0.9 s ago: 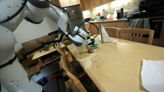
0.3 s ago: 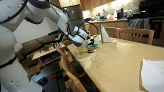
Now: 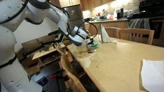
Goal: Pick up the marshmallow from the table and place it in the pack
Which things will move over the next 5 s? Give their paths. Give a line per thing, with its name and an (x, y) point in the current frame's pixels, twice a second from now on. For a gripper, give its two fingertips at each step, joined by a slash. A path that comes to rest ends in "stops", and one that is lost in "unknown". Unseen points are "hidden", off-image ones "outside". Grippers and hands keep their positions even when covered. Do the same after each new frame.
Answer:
gripper: (93, 44)/(93, 44) (92, 43)/(92, 43) (92, 43)/(92, 43) (90, 44)/(90, 45) (90, 46)/(90, 47) (92, 46)/(91, 47) (92, 45)/(92, 46) (92, 46)/(92, 46) (92, 45)/(92, 45) (93, 45)/(92, 45) (95, 44)/(91, 46)

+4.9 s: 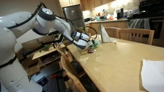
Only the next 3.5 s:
gripper: (94, 44)/(92, 46) (95, 43)/(90, 46) (94, 44)/(91, 47) (92, 45)/(91, 46) (90, 45)/(90, 45) (89, 47)/(89, 47) (92, 49)/(92, 49) (96, 49)/(95, 50)

